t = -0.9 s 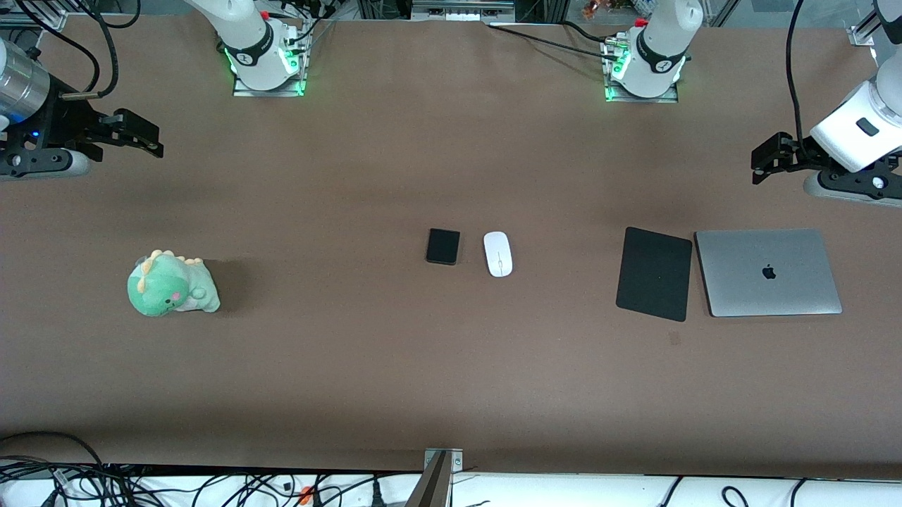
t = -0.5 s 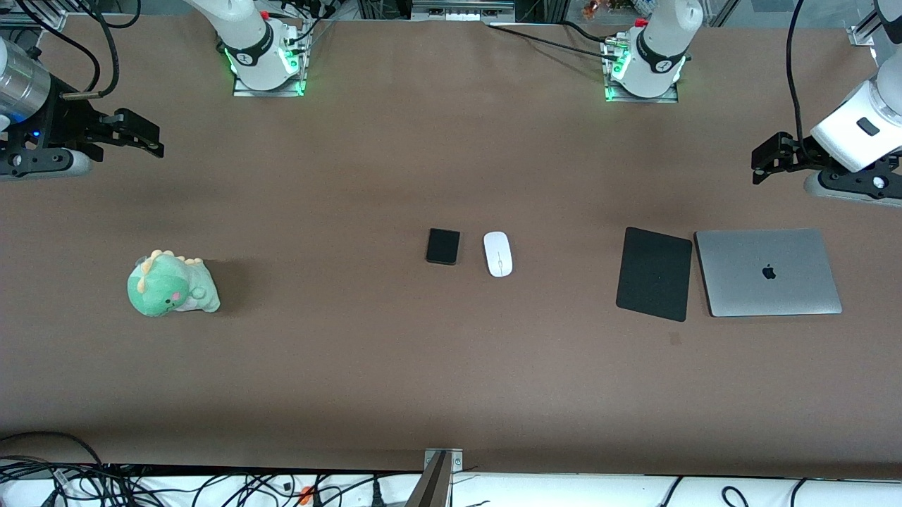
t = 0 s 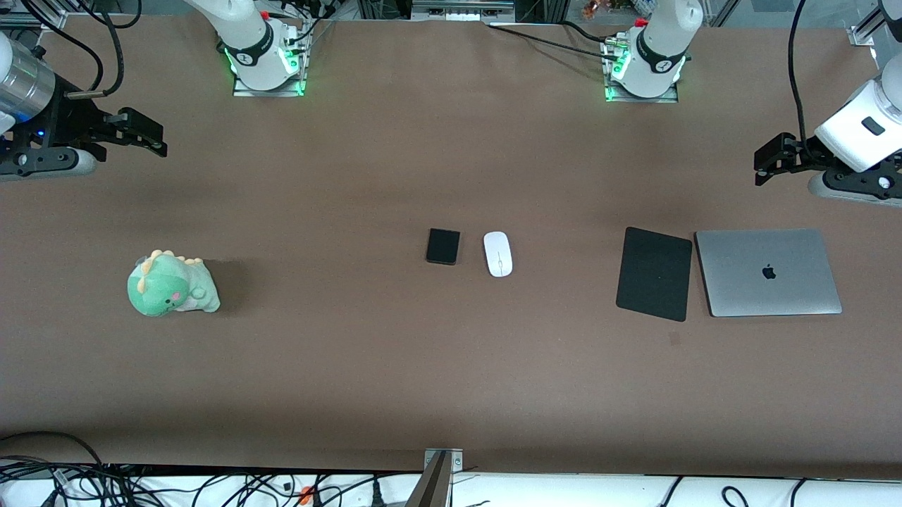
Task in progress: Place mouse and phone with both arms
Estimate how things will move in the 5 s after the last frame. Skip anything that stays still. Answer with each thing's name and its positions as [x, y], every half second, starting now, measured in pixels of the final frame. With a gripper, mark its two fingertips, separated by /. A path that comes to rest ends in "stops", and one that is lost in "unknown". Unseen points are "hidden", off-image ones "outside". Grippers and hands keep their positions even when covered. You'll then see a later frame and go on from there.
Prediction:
white computer mouse: [498, 254] [498, 254] [498, 254] [498, 254] [498, 254] hidden hidden hidden hidden [637, 249] [679, 254]
robot's left gripper: [759, 180]/[821, 188] [756, 180]/[817, 188] [725, 178]/[783, 189] [631, 201]/[682, 212] [538, 238]/[582, 243] [489, 253]/[528, 252] [478, 253]/[514, 252] [484, 255]/[508, 254] [501, 249]/[526, 246] [588, 248]/[618, 249] [665, 258]/[695, 262]
robot's right gripper: [109, 156]/[164, 151] [105, 154]/[160, 150] [104, 154]/[160, 150] [104, 154]/[159, 150] [104, 154]/[159, 150] [104, 154]/[159, 150] [104, 154]/[159, 150] [104, 154]/[159, 150] [109, 157]/[163, 153] [189, 189]/[238, 188] [337, 208]/[377, 214]

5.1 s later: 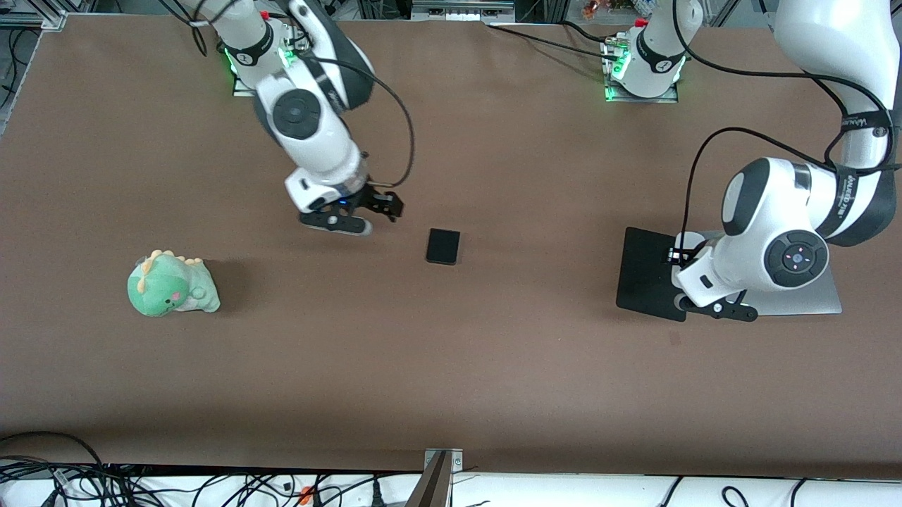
white computer mouse: [689, 255] [674, 268] [660, 273] stops
small black phone: [443, 246] [443, 246] [443, 246] [443, 246] [427, 252] [347, 269] [307, 272] [276, 272] stops
robot's left gripper: [671, 259]/[700, 263] [659, 270]/[684, 275] [647, 270]/[671, 275] [644, 270]/[681, 278] [658, 254]/[700, 264] [665, 231]/[713, 244] [696, 205]/[752, 218] [754, 190]/[817, 198] [747, 185]/[805, 192] [753, 185]/[812, 192] [754, 185]/[814, 192]
robot's right gripper: [354, 210]/[393, 216] [413, 227]/[447, 235] [427, 238]/[461, 247] [431, 242]/[460, 250] [414, 248]/[444, 256] [332, 264]/[365, 268] [269, 269]/[301, 268] [259, 272]/[291, 270] [248, 263]/[287, 265] [195, 210]/[242, 214] [128, 165]/[178, 166]

